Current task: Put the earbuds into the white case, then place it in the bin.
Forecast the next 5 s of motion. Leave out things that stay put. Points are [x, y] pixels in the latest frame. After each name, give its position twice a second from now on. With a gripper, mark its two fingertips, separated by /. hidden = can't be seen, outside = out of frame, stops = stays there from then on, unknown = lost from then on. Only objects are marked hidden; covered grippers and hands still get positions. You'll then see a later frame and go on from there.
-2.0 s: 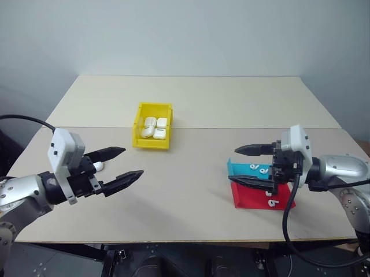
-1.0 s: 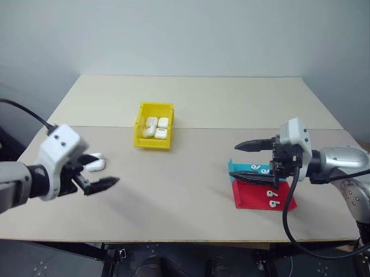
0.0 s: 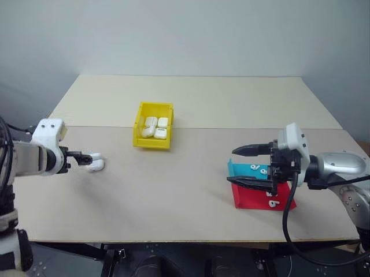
white earbud charging case: [94, 163] [94, 163] [94, 163] [94, 163] [95, 162] [100, 160] [102, 164] [104, 168] stops
left gripper: [92, 159]/[86, 157] [102, 160]/[97, 156] [69, 161]/[80, 167] [65, 163]/[75, 175] [82, 157]/[79, 173] [91, 156]/[86, 172] [100, 153]/[90, 170] [108, 151]/[95, 168] [85, 137]/[88, 155] [101, 152]/[91, 176] [108, 160]/[94, 181]
right gripper: [232, 152]/[226, 178] [231, 151]/[225, 177] [232, 152]/[226, 178] [230, 153]/[223, 180] [230, 154]/[222, 181] [232, 156]/[222, 182] [232, 156]/[222, 183] [232, 156]/[222, 183] [232, 158]/[221, 184] [230, 158]/[220, 185] [231, 163]/[220, 190]

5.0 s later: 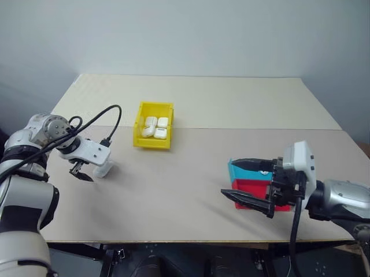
white earbud charging case: [104, 168] [104, 168] [103, 169] [99, 170] [129, 152] [179, 143] [203, 157] [201, 162] [203, 163] [205, 164] [205, 166]
white earbud: hidden hidden hidden hidden hidden [272, 205] [272, 205] [272, 205] [272, 205] [272, 205] [264, 192]
left gripper: [108, 160]/[94, 181] [111, 162]/[98, 179] [109, 161]/[98, 178] [104, 160]/[95, 180] [131, 144]/[131, 167] [179, 139]/[189, 159] [202, 151]/[213, 174] [201, 154]/[209, 179] [203, 155]/[212, 181] [204, 156]/[214, 182] [205, 157]/[214, 184]
right gripper: [231, 163]/[220, 190] [231, 164]/[220, 192] [234, 163]/[222, 191] [232, 160]/[221, 188] [233, 156]/[223, 184] [240, 151]/[230, 177] [253, 156]/[245, 181] [262, 173]/[259, 199] [268, 185]/[266, 207] [271, 194]/[271, 215] [263, 184]/[263, 199]

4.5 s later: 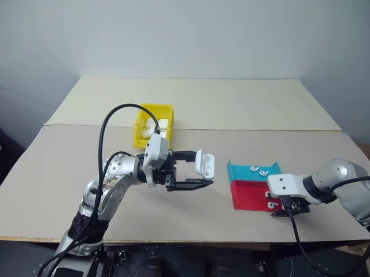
white earbud charging case: [205, 164] [205, 166] [206, 168] [214, 159] [218, 160] [216, 163] [215, 162] [215, 161] [210, 156] [202, 151] [211, 157]
white earbud: [272, 205] [264, 192] [255, 179] [233, 135] [221, 144] [220, 148] [217, 151] [218, 155] [213, 151] [204, 145] [214, 151]
left gripper: [204, 156]/[214, 182] [205, 157]/[214, 184] [205, 158]/[215, 185] [214, 152]/[223, 176] [217, 154]/[226, 178] [215, 156]/[224, 181] [215, 155]/[224, 180] [214, 154]/[223, 179] [209, 150]/[219, 172] [200, 147]/[213, 166] [209, 151]/[221, 175]
right gripper: [271, 194]/[271, 215] [263, 184]/[263, 199] [256, 174]/[255, 184] [230, 132]/[228, 138] [220, 140]/[216, 148] [218, 144]/[214, 151] [215, 147]/[212, 154] [218, 146]/[212, 161] [232, 145]/[226, 162] [253, 145]/[248, 162] [250, 154]/[256, 170]

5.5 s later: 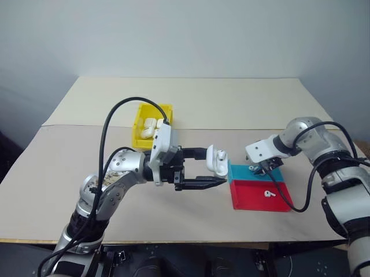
white earbud charging case: [217, 161] [218, 160] [217, 160] [221, 151] [221, 153] [220, 154] [220, 155] [221, 154] [222, 153] [206, 138] [158, 105]
white earbud: [221, 155] [222, 154] [221, 154] [225, 145] [225, 148] [223, 149] [223, 149] hidden hidden hidden hidden
white earbud: [253, 168] [251, 168] [250, 167] [254, 140] [242, 138] [224, 159] [224, 160] hidden hidden hidden hidden
left gripper: [216, 154]/[227, 181] [216, 153]/[228, 179] [215, 152]/[227, 179] [219, 145]/[233, 170] [219, 148]/[231, 172] [218, 149]/[230, 173] [218, 149]/[230, 173] [218, 148]/[230, 171] [219, 147]/[230, 167] [200, 133]/[213, 149] [149, 106]/[167, 107]
right gripper: [246, 159]/[254, 173] [247, 164]/[251, 171] [247, 164]/[249, 170] [252, 137]/[250, 144] [242, 134]/[239, 143] [225, 149]/[220, 157] [222, 153]/[221, 172] [217, 153]/[215, 165] [206, 152]/[205, 155] [227, 143]/[226, 146] [224, 139]/[223, 142]

